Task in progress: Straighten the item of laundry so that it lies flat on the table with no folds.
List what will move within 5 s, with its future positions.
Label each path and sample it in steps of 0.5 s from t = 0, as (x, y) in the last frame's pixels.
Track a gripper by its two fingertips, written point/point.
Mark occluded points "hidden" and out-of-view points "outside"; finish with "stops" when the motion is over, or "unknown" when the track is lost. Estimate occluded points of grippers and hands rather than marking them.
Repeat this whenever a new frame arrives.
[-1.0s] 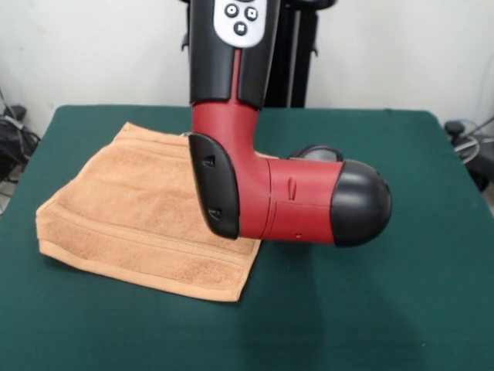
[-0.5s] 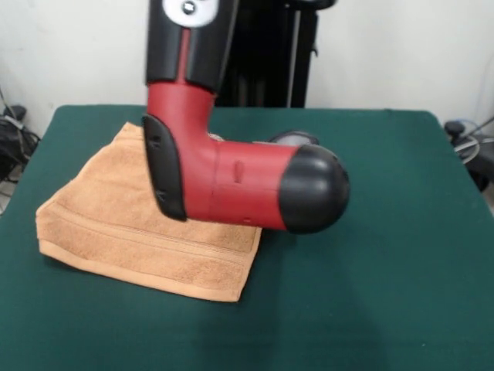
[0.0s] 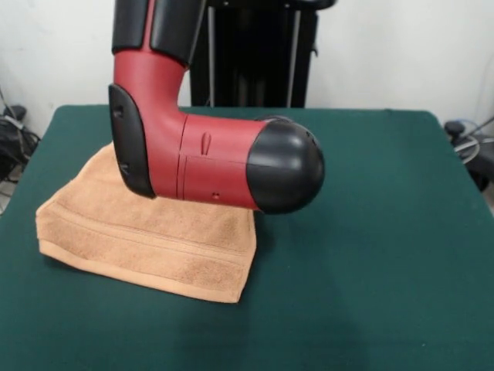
gripper: (273, 174)/(248, 175) (275, 174)/(249, 175) (287, 166)/(261, 168) (291, 142)/(263, 143) (292, 132)/(262, 133) (295, 119)/(263, 119) (301, 130)/(268, 130) (303, 127)/(271, 127) (300, 147)/(268, 147) (294, 191)/(262, 191) (284, 209)/(252, 210)

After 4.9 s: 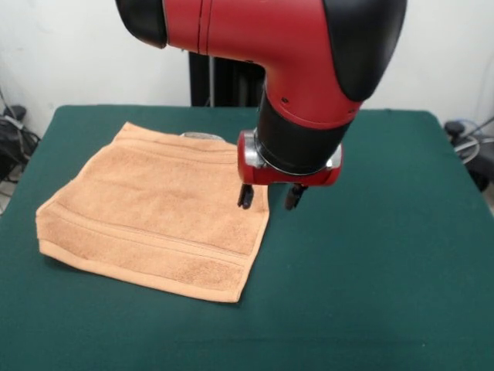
gripper: (284, 208)/(252, 208) (287, 209)/(255, 210) (302, 209)/(270, 210) (305, 231)/(276, 233) (296, 233)/(267, 235) (292, 234)/(264, 236) (288, 232)/(261, 234) (284, 211)/(256, 212) (283, 194)/(256, 195) (278, 183)/(252, 183) (272, 180)/(246, 180)

